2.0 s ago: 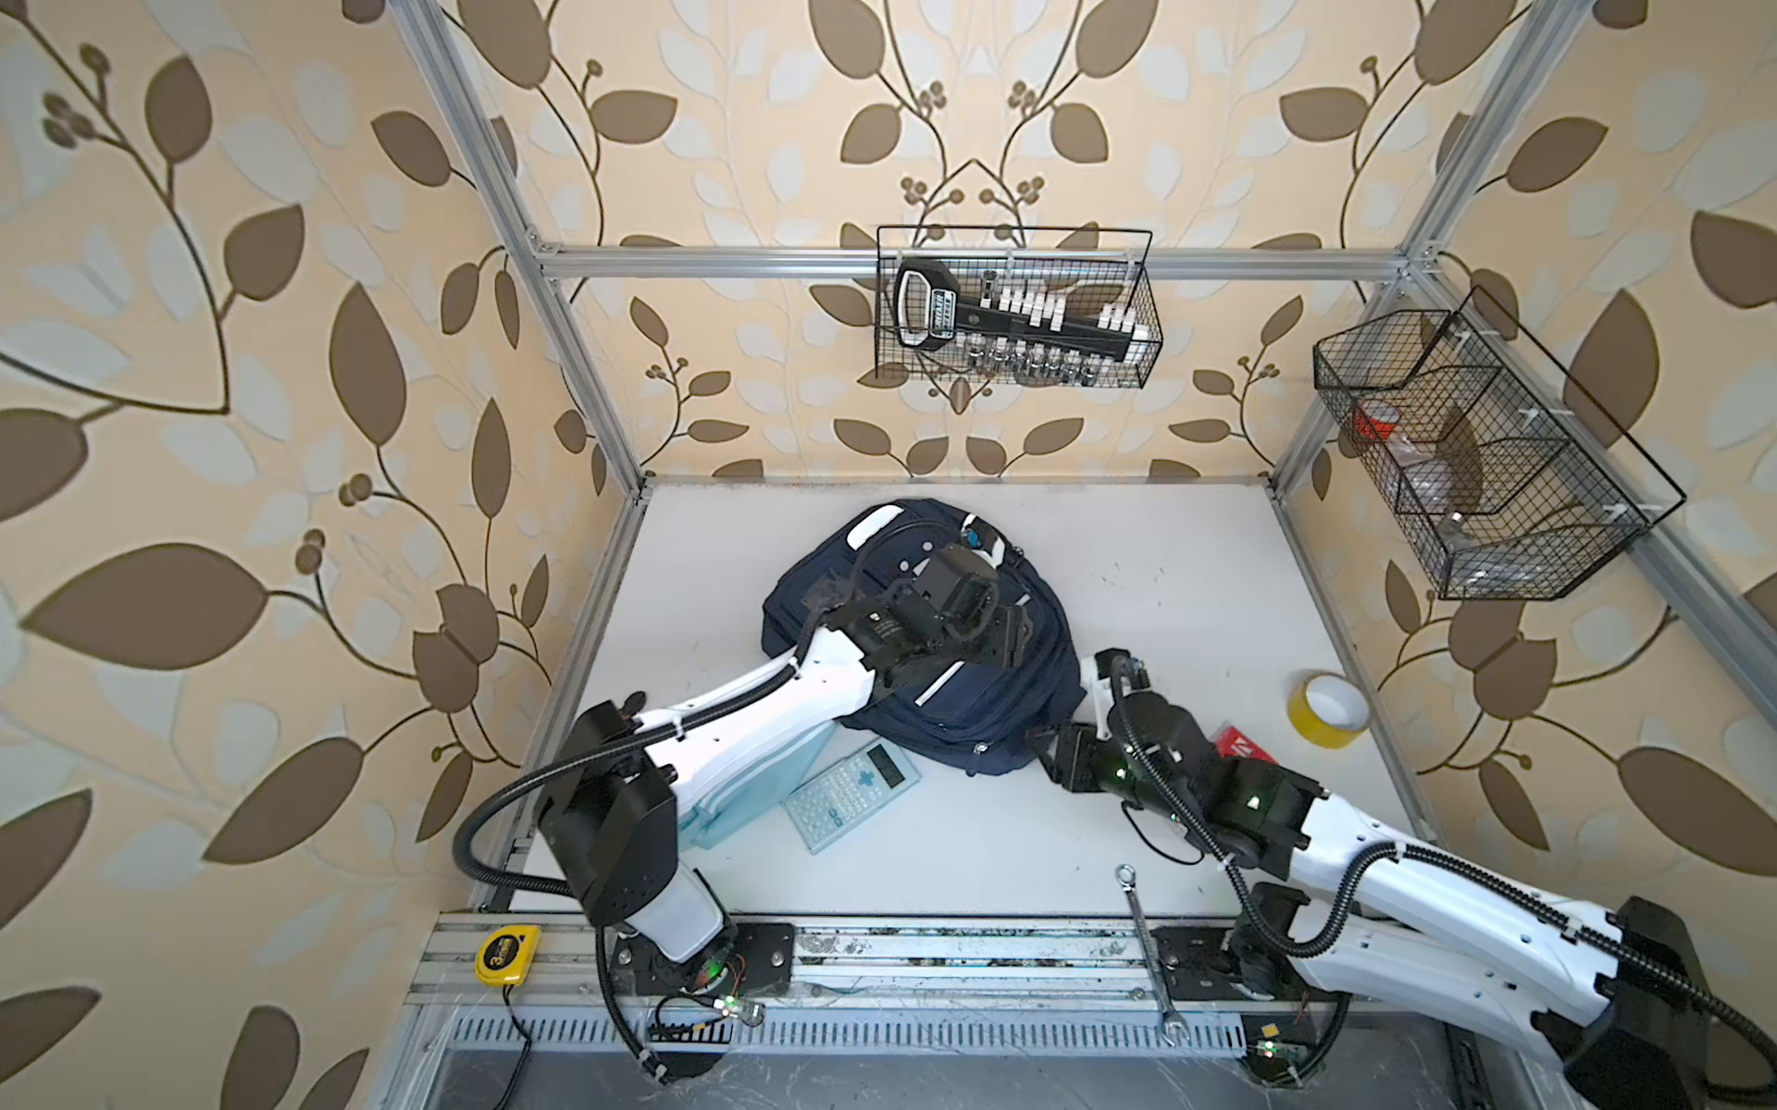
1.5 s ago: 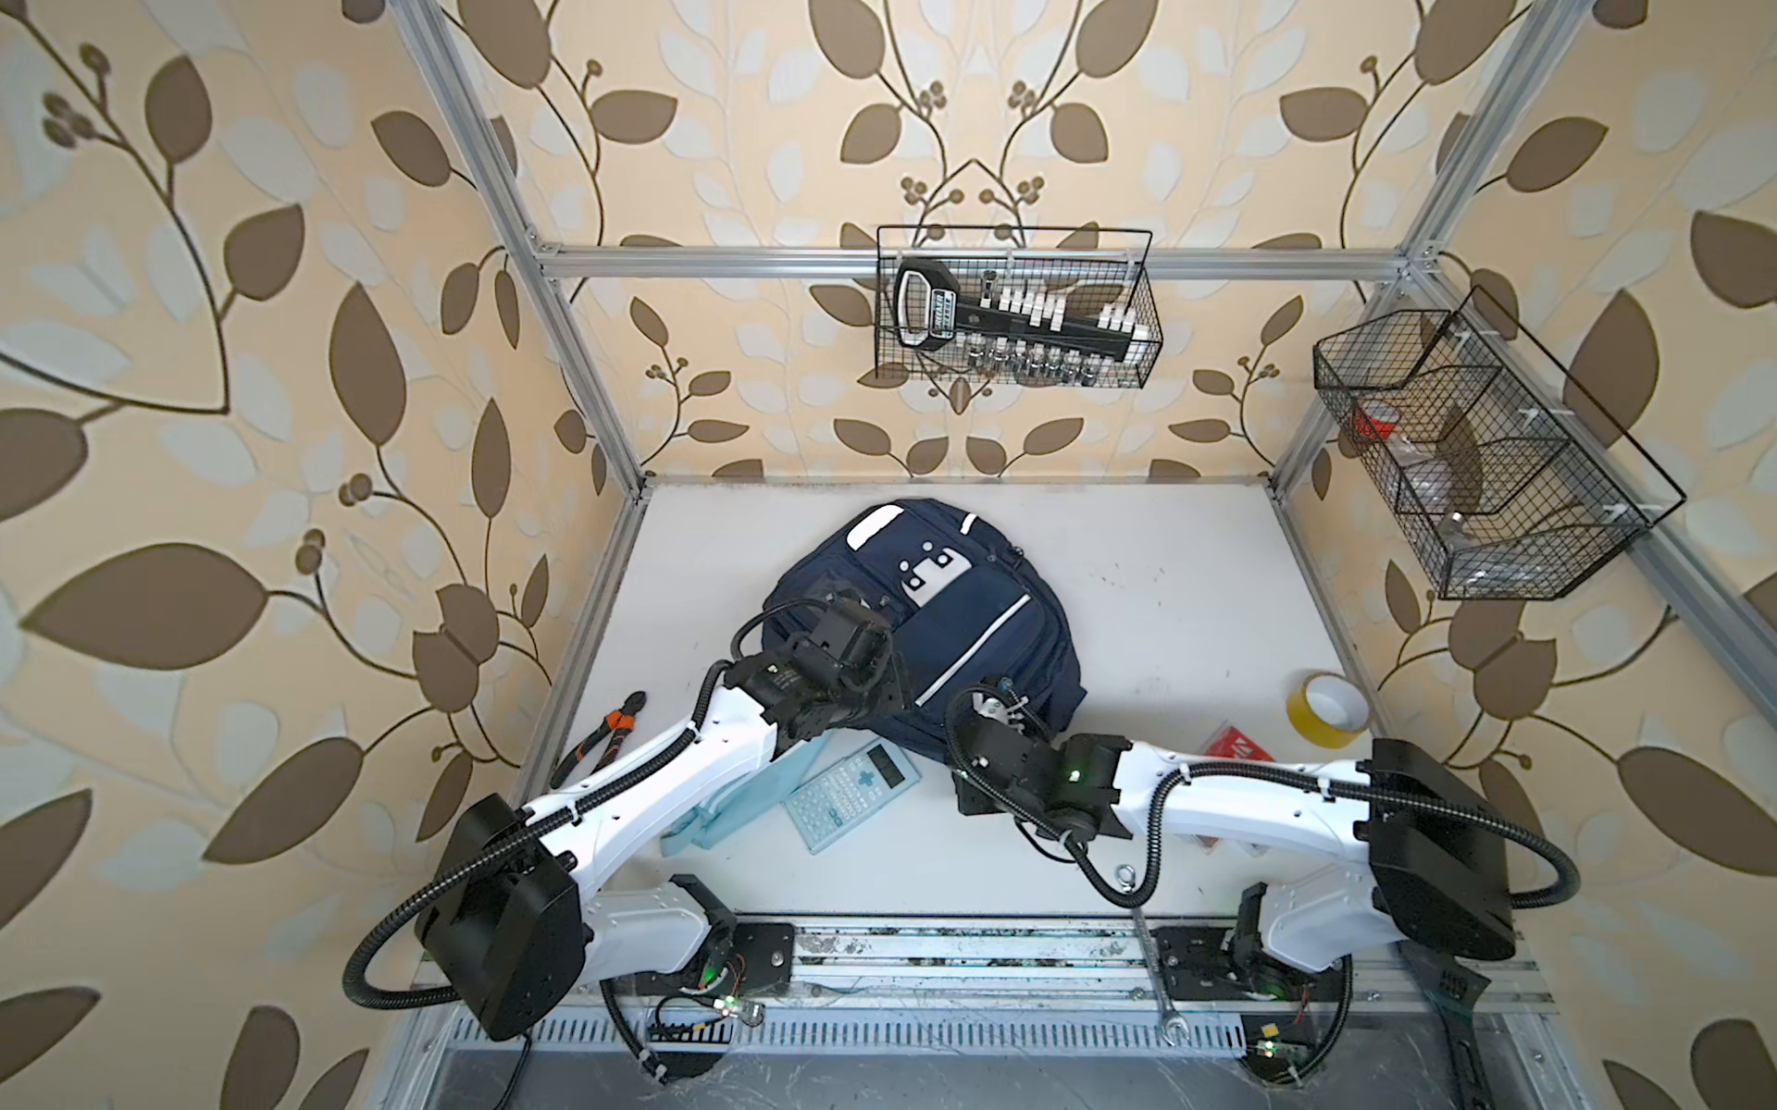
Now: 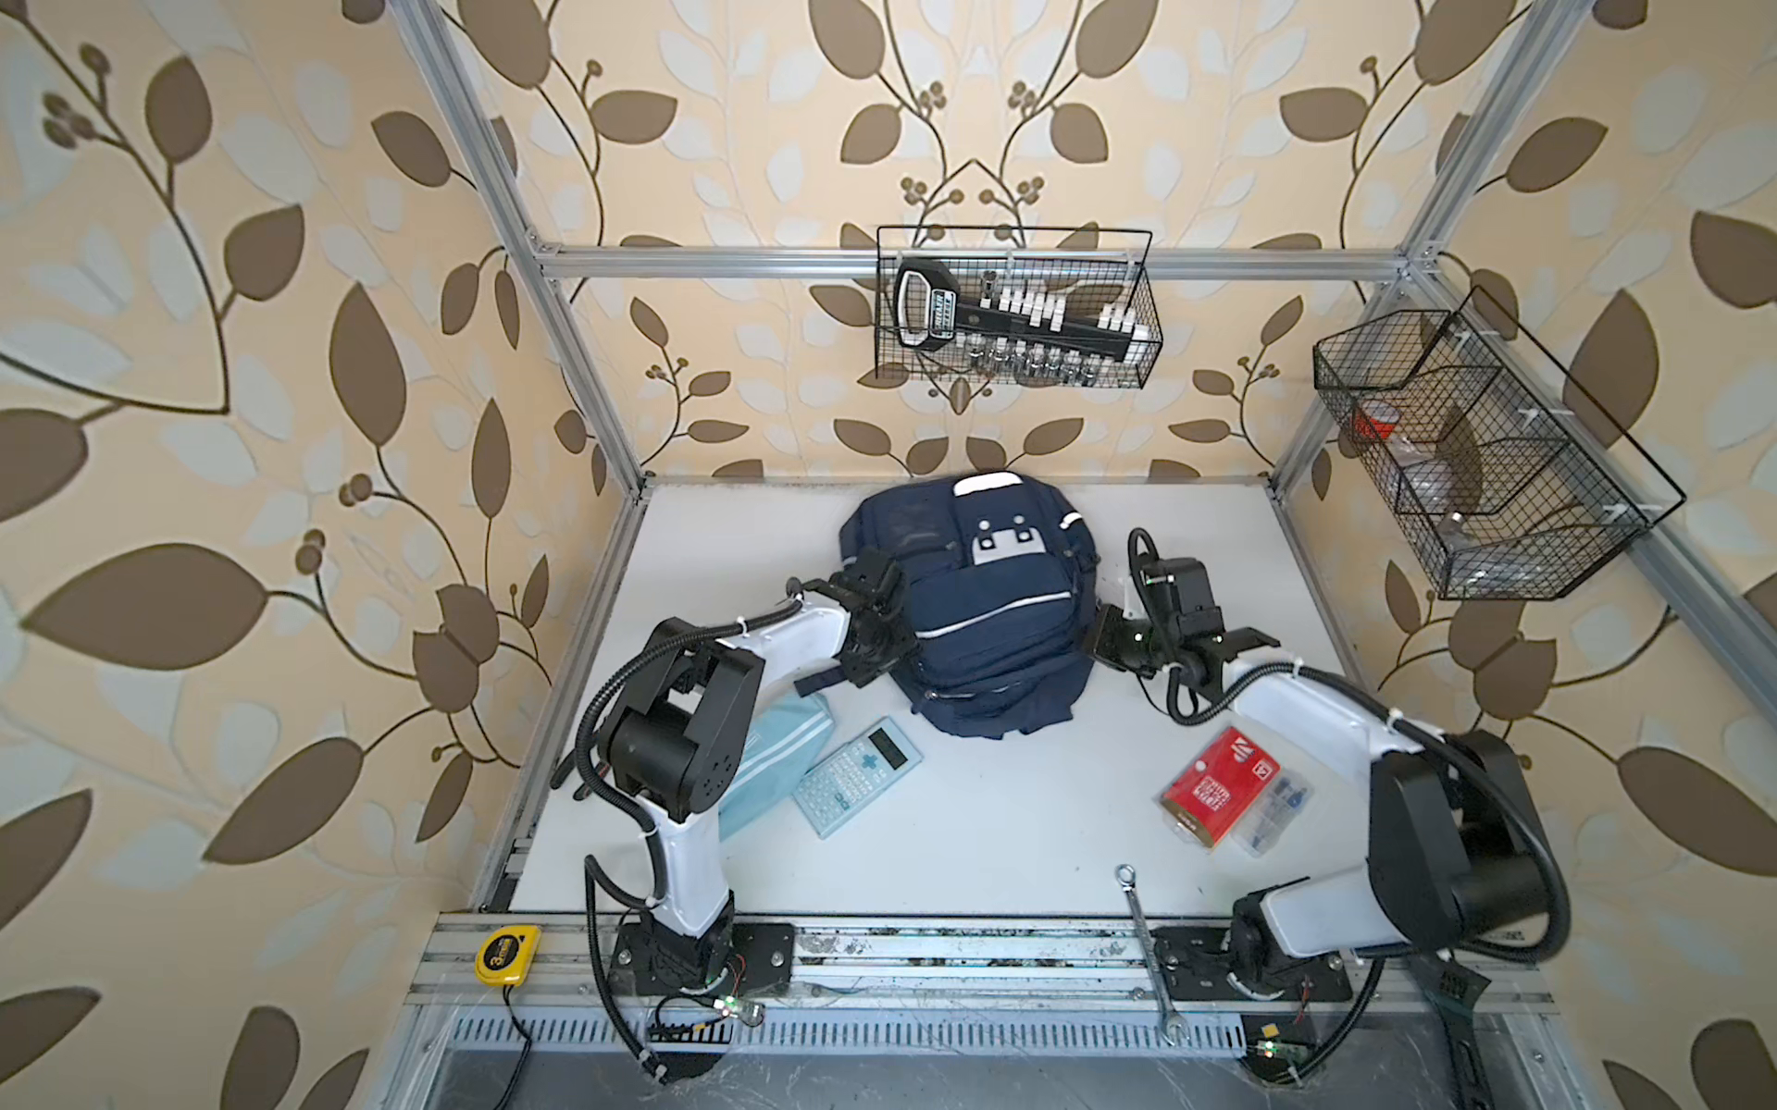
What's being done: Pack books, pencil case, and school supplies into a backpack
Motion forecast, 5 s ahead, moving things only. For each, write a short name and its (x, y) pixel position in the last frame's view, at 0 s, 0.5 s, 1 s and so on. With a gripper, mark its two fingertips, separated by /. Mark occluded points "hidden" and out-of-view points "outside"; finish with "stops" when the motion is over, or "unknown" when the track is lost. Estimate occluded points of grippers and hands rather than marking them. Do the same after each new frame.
navy blue backpack: (972, 602) (1030, 599) (1030, 599) (1027, 597) (1016, 586) (1014, 587) stops
robot's left gripper: (881, 670)/(914, 650) (920, 682)/(971, 666) (957, 686)/(1017, 675) (993, 664)/(994, 664) (958, 606)/(960, 605) (961, 599)/(963, 598) (961, 594)/(963, 593) (934, 665)/(960, 657) (1000, 743)/(1038, 741) (1039, 736)/(1083, 748) (1042, 704)/(1055, 707)
robot's right gripper: (1074, 638)/(1075, 638) (1125, 636)/(1148, 651) (1104, 708)/(1128, 717) (1105, 702)/(1135, 714) (1064, 680)/(1083, 682) (1032, 668)/(1050, 667) (1041, 661)/(1042, 661) (1043, 719)/(1045, 719) (1072, 653)/(1103, 670) (1074, 672)/(1099, 696) (1082, 672)/(1084, 674)

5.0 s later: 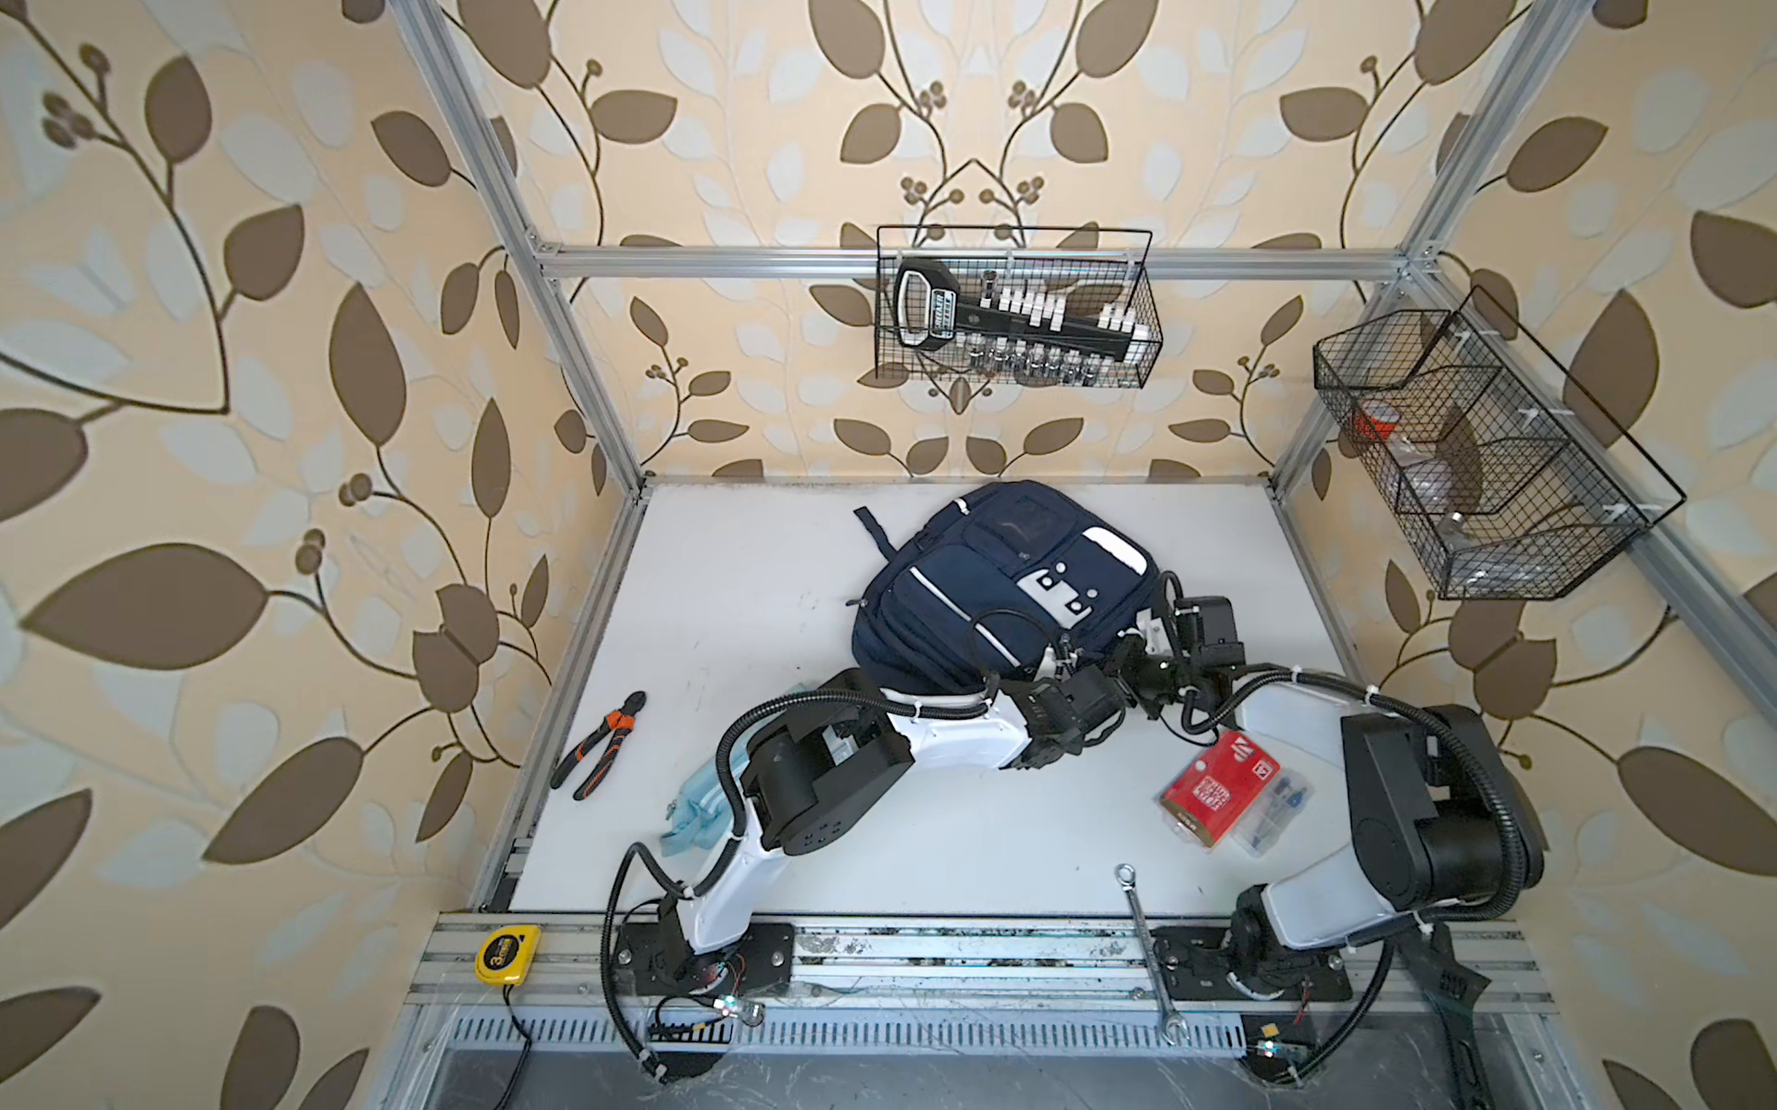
robot's left gripper: (1042, 704)/(1055, 707) (1039, 697)/(1045, 698) (989, 723)/(999, 725) (1031, 696)/(1079, 704) (1027, 683)/(1066, 687) (1041, 679)/(1044, 679) (1012, 701)/(1015, 702) (986, 721)/(988, 722) (1002, 739)/(1004, 740) (1007, 714)/(1010, 715) (1031, 741)/(1034, 743)
robot's right gripper: (1082, 672)/(1084, 674) (1100, 649)/(1102, 652) (1119, 627)/(1122, 630) (1087, 629)/(1089, 632) (1085, 626)/(1088, 629) (1087, 627)/(1089, 630) (1081, 642)/(1084, 645) (1072, 659)/(1100, 687) (1019, 688)/(1036, 718) (1047, 665)/(1049, 670) (1075, 681)/(1078, 685)

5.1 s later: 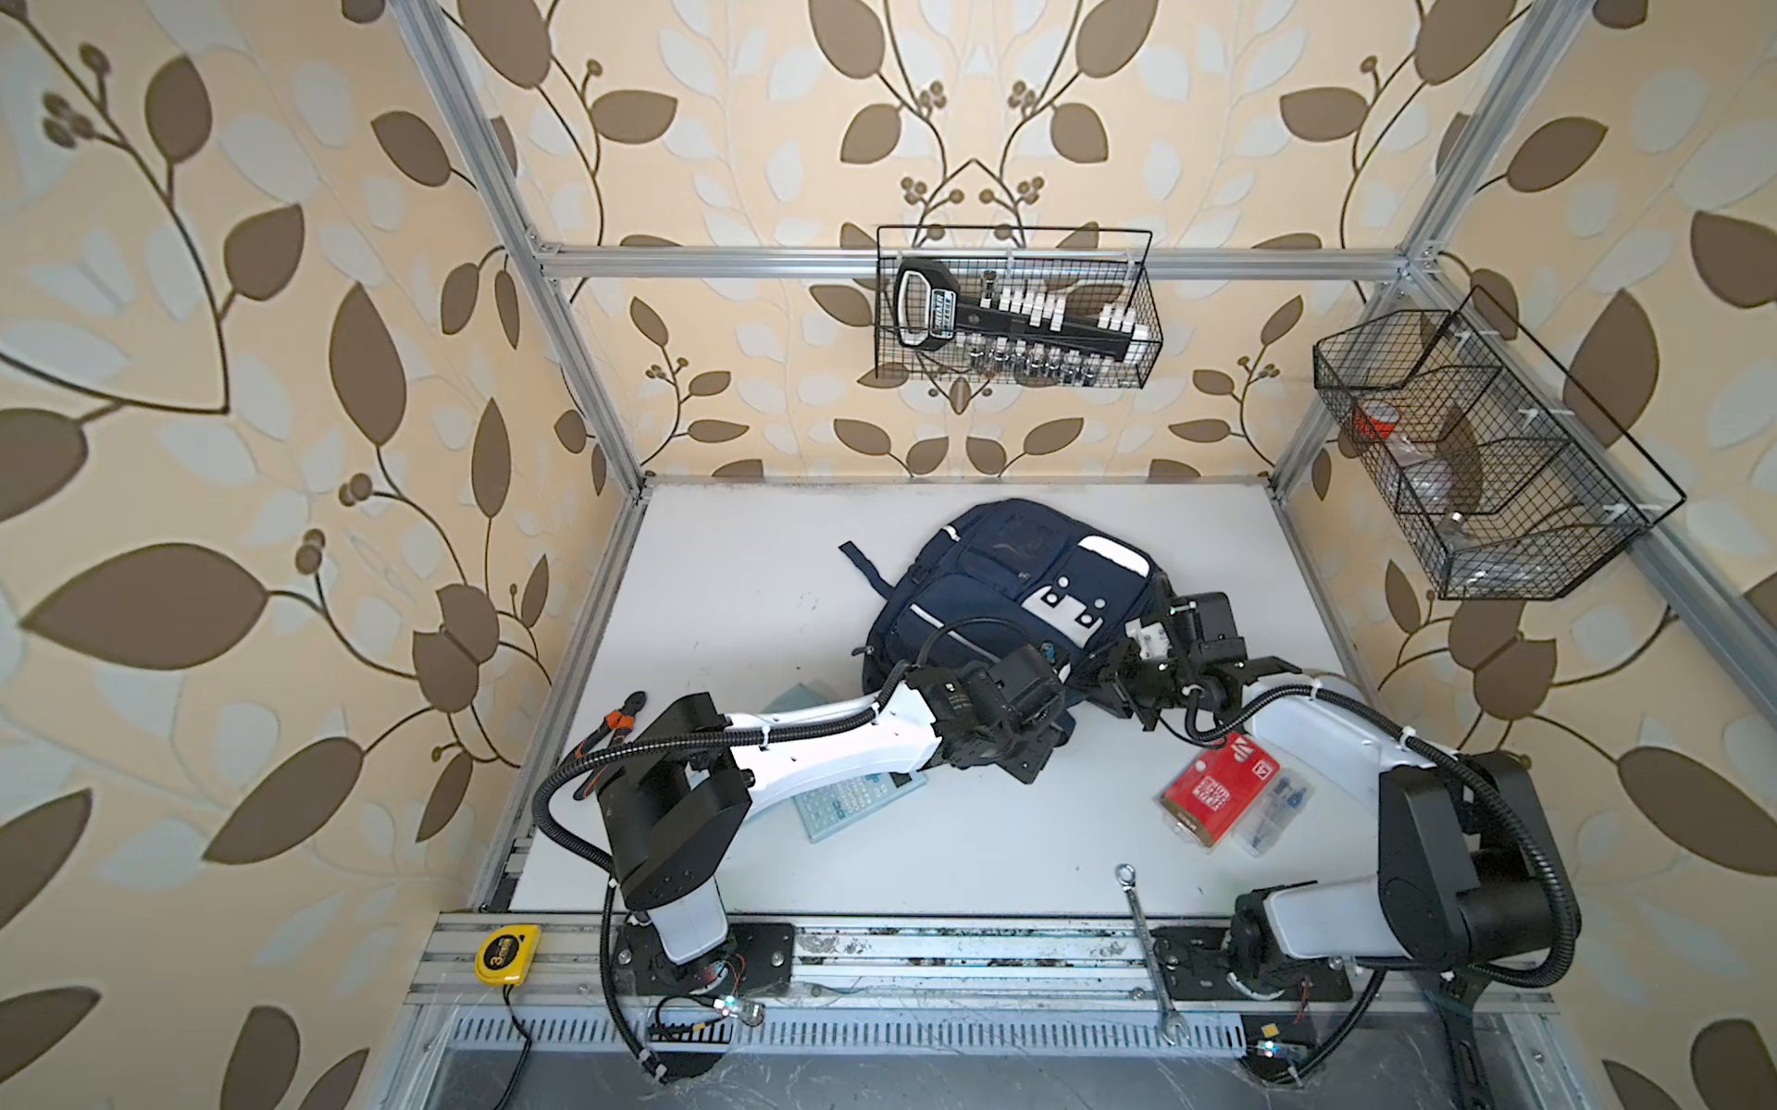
robot's left gripper: (1030, 748)/(1033, 750) (1040, 761)/(1043, 762) (1002, 762)/(1004, 763) (988, 793)/(991, 794) (1023, 772)/(1025, 773) (1038, 729)/(1041, 730) (967, 712)/(970, 713) (923, 723)/(926, 723) (964, 747)/(967, 747) (965, 730)/(967, 731) (935, 695)/(937, 695)
robot's right gripper: (1074, 683)/(1077, 687) (1091, 692)/(1094, 696) (1089, 661)/(1106, 686) (1045, 699)/(1066, 735) (1040, 720)/(1059, 759) (1080, 664)/(1081, 665) (1108, 665)/(1109, 666) (1110, 630)/(1135, 668) (1017, 725)/(1043, 769) (1040, 719)/(1040, 720) (1080, 697)/(1081, 698)

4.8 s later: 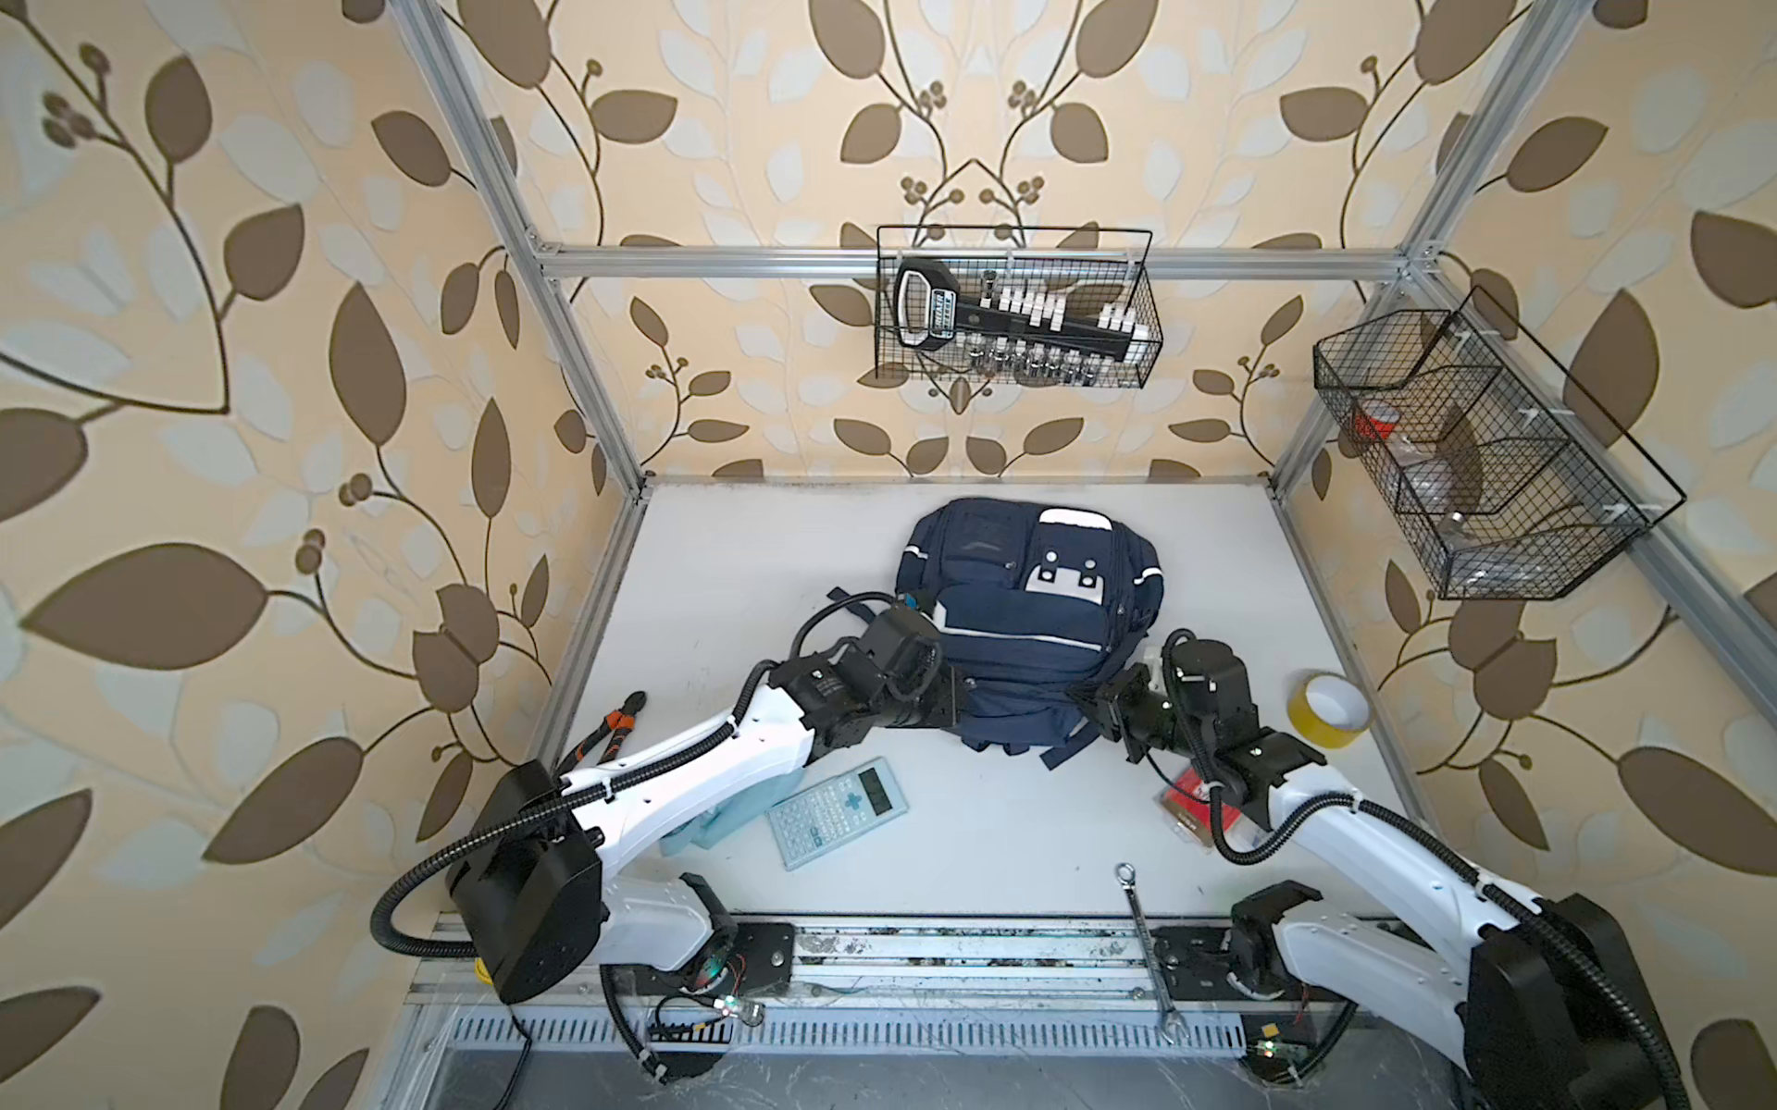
navy blue backpack: (1030, 622) (1053, 625) (1066, 627) (1066, 627) (1066, 627) (1056, 624) (1034, 613) (1013, 615) (999, 618) stops
robot's left gripper: (951, 694)/(954, 694) (927, 693)/(929, 693) (815, 697)/(838, 688) (917, 688)/(948, 684) (975, 641)/(1017, 641) (1006, 668)/(1051, 682) (1034, 631)/(1082, 664) (1054, 645)/(1056, 647) (1029, 649)/(1031, 651) stops
robot's right gripper: (1074, 693)/(1075, 695) (1090, 695)/(1091, 697) (1115, 680)/(1139, 711) (1114, 659)/(1148, 677) (1141, 633)/(1168, 649) (1125, 646)/(1127, 648) (1103, 602)/(1106, 604) (1142, 579)/(1169, 601) (1111, 574)/(1121, 584) (1092, 570)/(1105, 589) (1091, 571)/(1093, 575)

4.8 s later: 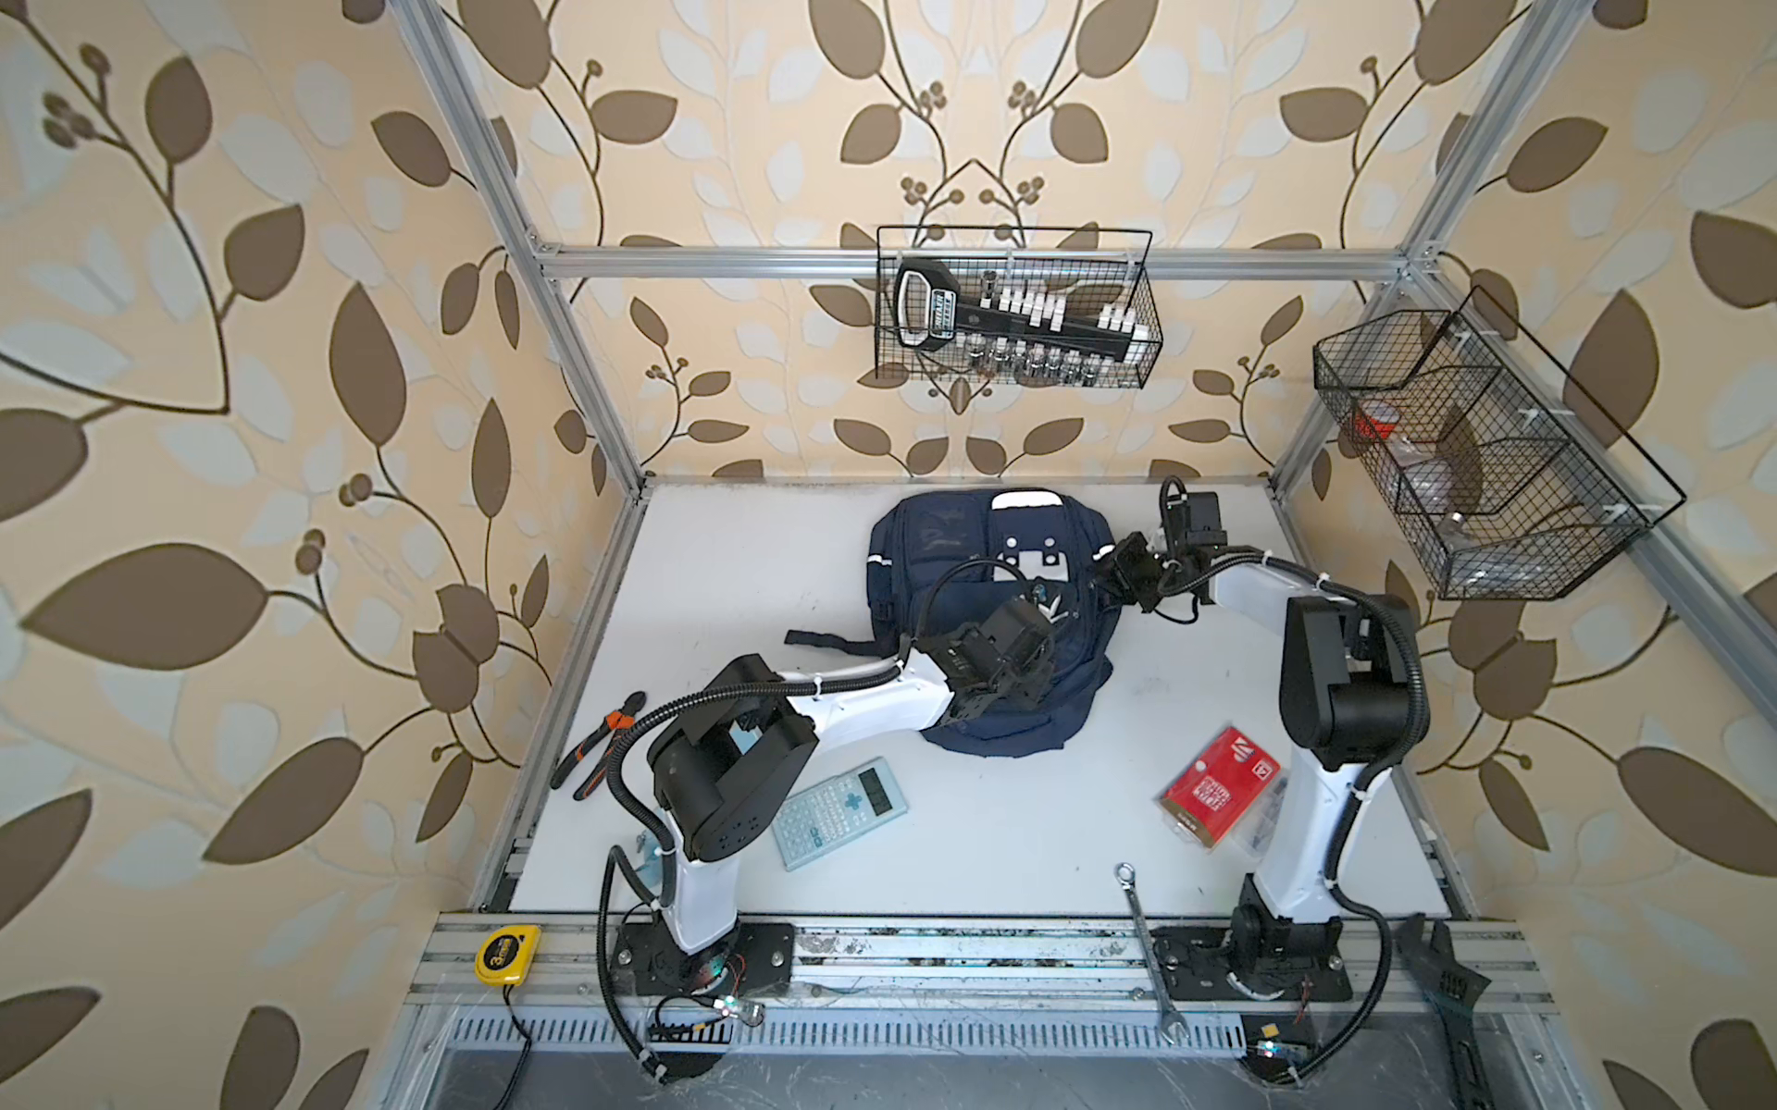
robot's left gripper: (1029, 656)/(1031, 658) (1028, 657)/(1031, 658) (1030, 659)/(1032, 660) (1036, 644)/(1039, 645) (1052, 662)/(1055, 663) (1032, 639)/(1035, 639) (1022, 628)/(1024, 628) (1011, 617)/(1014, 616) (1046, 627)/(1048, 627) (1014, 621)/(1016, 621) (1012, 629)/(1014, 629)
robot's right gripper: (1090, 567)/(1097, 580) (1098, 562)/(1102, 569) (1105, 567)/(1106, 569) (1108, 635)/(1109, 636) (1061, 710)/(1063, 710) (1000, 684)/(1002, 684) (994, 671)/(995, 671) (969, 654)/(972, 653) (1087, 621)/(1124, 631) (1201, 723)/(1241, 766) (1139, 706)/(1177, 733)

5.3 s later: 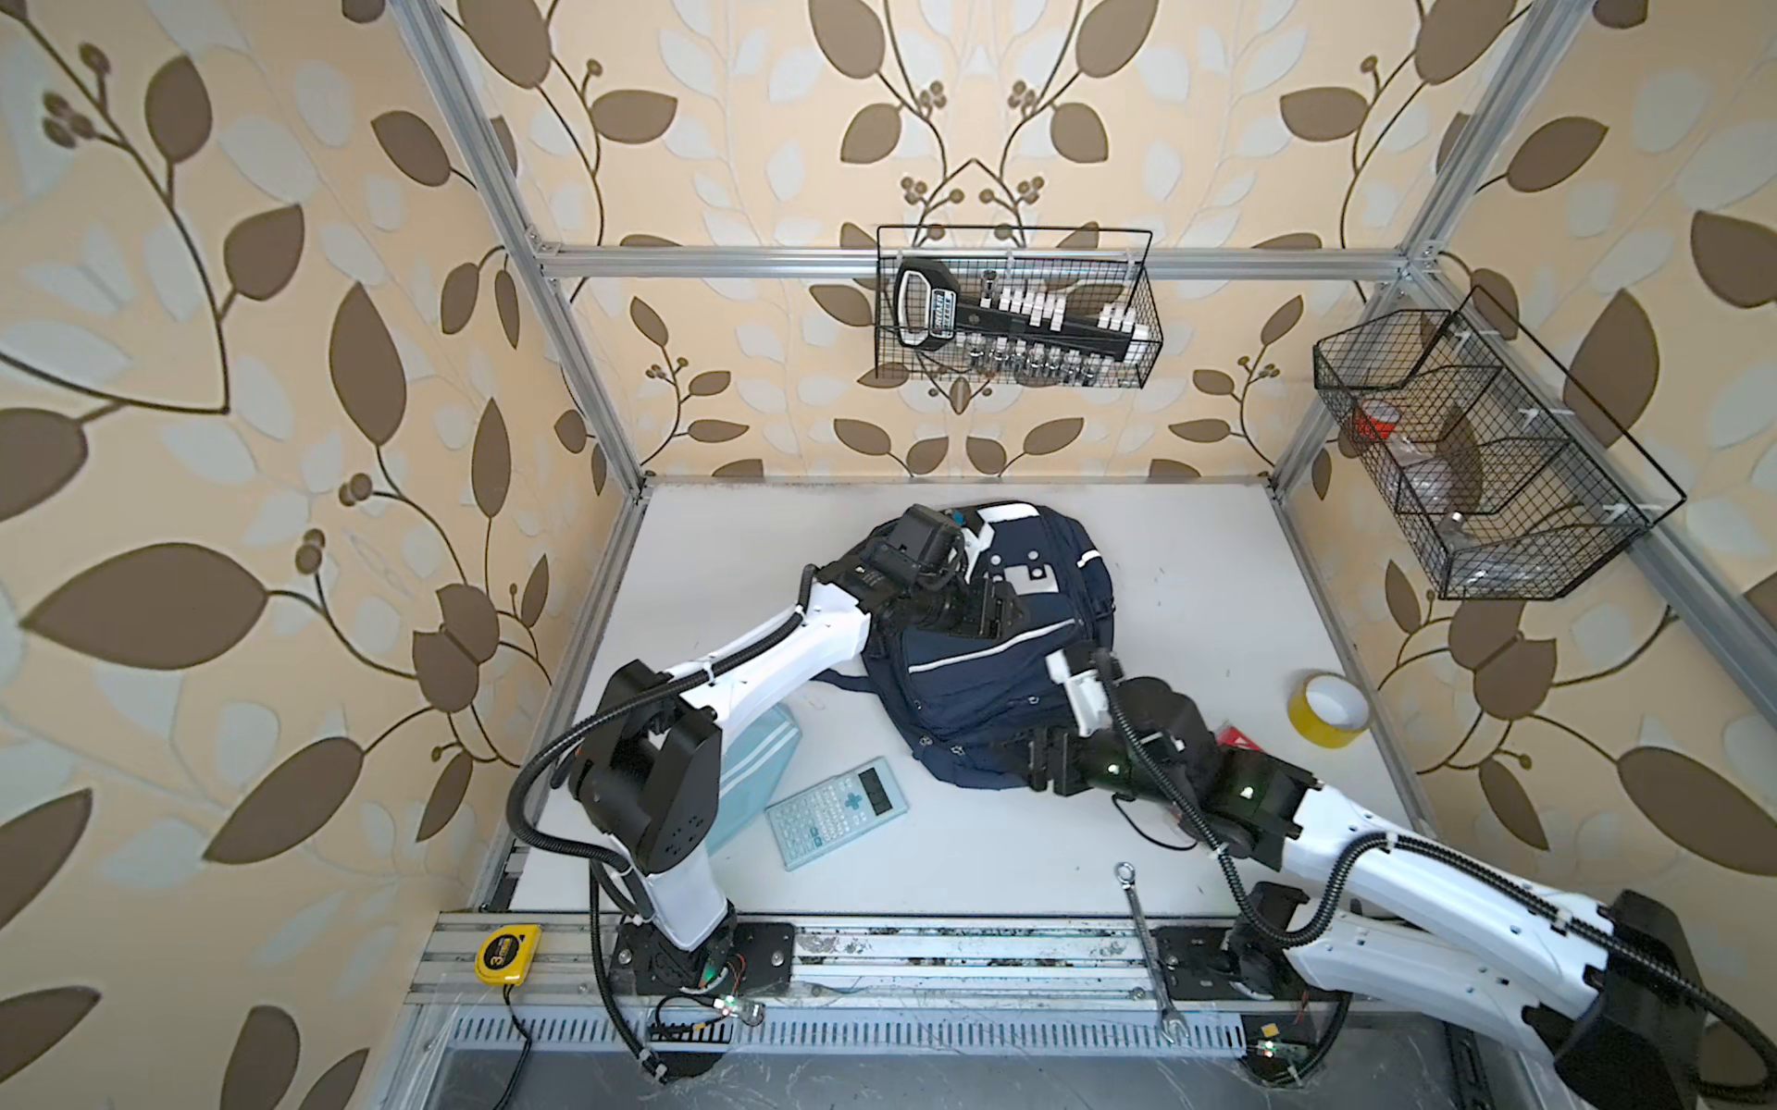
navy blue backpack: (983, 644) (983, 641) (983, 641) (983, 641) (983, 641) (981, 639) (970, 629) (950, 626) (953, 632) (950, 632) (940, 621)
light blue pencil case: (719, 791) (719, 791) (716, 788) (780, 702) (1194, 494) (1238, 609) (1227, 628) (1167, 631) (1090, 625) hidden (994, 610)
robot's left gripper: (978, 613)/(1026, 616) (693, 589)/(772, 558) (723, 638)/(789, 611) (720, 625)/(788, 600) (924, 665)/(983, 672) (1026, 648)/(1072, 675) (1039, 631)/(1042, 633) (1009, 587)/(1012, 588) (1018, 591)/(1020, 591) (1019, 586)/(1021, 586) (987, 562)/(990, 562)
robot's right gripper: (993, 745)/(1029, 737) (775, 772)/(813, 756) (732, 756)/(768, 755) (796, 638)/(797, 638) (1226, 489)/(1227, 490) (1276, 607)/(1276, 608) (1274, 629)/(1274, 629) (1201, 616)/(1201, 616) (1170, 594)/(1170, 594) (1011, 614)/(1011, 615) (1029, 581)/(1055, 601)

